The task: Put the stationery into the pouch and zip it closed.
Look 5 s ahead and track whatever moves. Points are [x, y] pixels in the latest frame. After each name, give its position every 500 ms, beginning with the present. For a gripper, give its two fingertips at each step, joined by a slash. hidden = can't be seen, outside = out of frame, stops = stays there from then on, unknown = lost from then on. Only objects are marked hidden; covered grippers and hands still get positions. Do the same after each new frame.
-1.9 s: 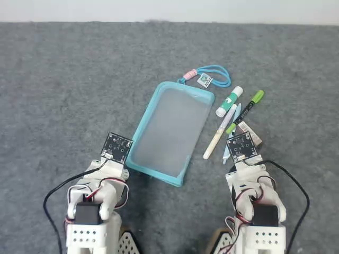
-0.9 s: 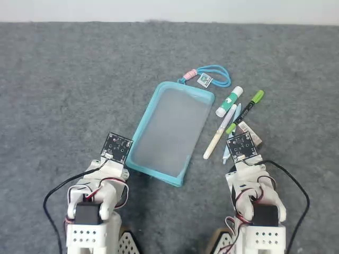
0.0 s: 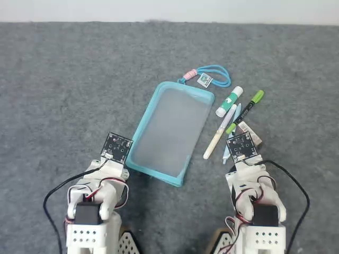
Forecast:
right gripper: [237, 175]/[242, 173] [237, 178]/[241, 176] [236, 181]/[241, 179] [239, 167]/[244, 165] [224, 140]/[229, 138] [202, 104]/[213, 99] [195, 87]/[207, 82] [195, 83]/[205, 81] [195, 79]/[202, 79] [197, 64]/[204, 63] [190, 72]/[203, 68]

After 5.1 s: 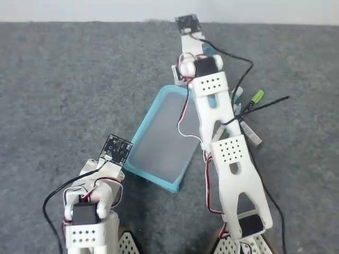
translucent zip pouch with blue trim: [169, 138] [169, 138] [168, 140] [168, 138] [211, 100] [202, 84] [195, 107] [218, 117] [224, 120] [209, 120] [200, 125]
left gripper: [105, 175]/[110, 176] [105, 175]/[110, 176] [105, 175]/[110, 176] [105, 175]/[110, 176] [105, 175]/[110, 176] [101, 155]/[106, 156] [84, 139]/[91, 139] [91, 148]/[113, 145] [98, 156]/[120, 150] [100, 155]/[121, 148] [100, 153]/[121, 144]
right gripper: [189, 75]/[202, 70] [189, 82]/[200, 78] [194, 83]/[199, 81] [194, 63]/[199, 62] [192, 25]/[199, 21] [171, 36]/[179, 32] [171, 88]/[177, 85] [176, 103]/[183, 99] [178, 111]/[184, 106] [154, 101]/[160, 96] [141, 95]/[148, 87]

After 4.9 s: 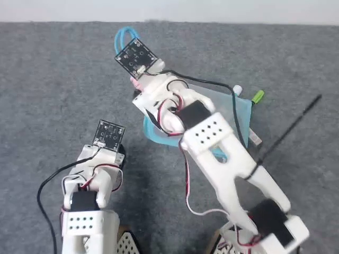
translucent zip pouch with blue trim: [199, 123] [204, 136] [204, 136] [201, 134] [193, 133] [193, 133] [193, 134] [193, 134] [194, 131] [190, 117] [189, 117]
green and white glue stick: [229, 102] [229, 101] [228, 101] [228, 100] [223, 97] [224, 97] [224, 97] [225, 97] [223, 97] [220, 94] [220, 94]
black marker with green caps: [245, 112] [248, 108] hidden [237, 107] stops
right gripper: [138, 93]/[144, 88] [153, 100]/[167, 85] [241, 133]/[254, 122] [244, 144]/[254, 136] [234, 125]/[244, 120] [229, 141]/[238, 133] [225, 157]/[232, 146] [221, 170]/[228, 155] [221, 161]/[228, 147] [220, 140]/[224, 131] [224, 135]/[229, 127]

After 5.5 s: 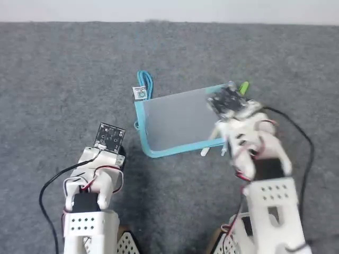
translucent zip pouch with blue trim: [190, 120] [190, 120] [190, 120] [187, 110] [187, 107] [188, 108] [188, 107] [192, 105] [197, 109] [200, 111] [202, 112]
left gripper: [101, 155]/[122, 146] [91, 154]/[110, 143] [82, 154]/[98, 140] [84, 154]/[100, 139] stops
right gripper: [229, 133]/[237, 126] [234, 135]/[241, 130] [239, 137]/[245, 134] [234, 109]/[239, 107] [205, 99]/[210, 97] [162, 117]/[167, 113] [143, 130]/[147, 126] [147, 125]/[151, 121] [149, 124]/[153, 119] [150, 124]/[154, 120] [156, 121]/[159, 117]

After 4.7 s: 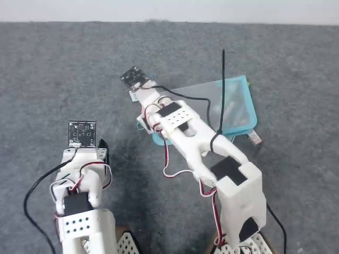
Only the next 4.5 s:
translucent zip pouch with blue trim: [201, 111] [203, 113] [203, 113] [203, 113] [202, 111] [199, 101] [192, 87] stops
right gripper: [151, 123]/[155, 119] [158, 119]/[162, 115] [171, 137]/[175, 133] [213, 143]/[217, 140] [254, 133]/[259, 132] [248, 110]/[252, 109] [224, 84]/[229, 82] [186, 77]/[191, 75] [160, 95]/[165, 92] [151, 114]/[158, 106]

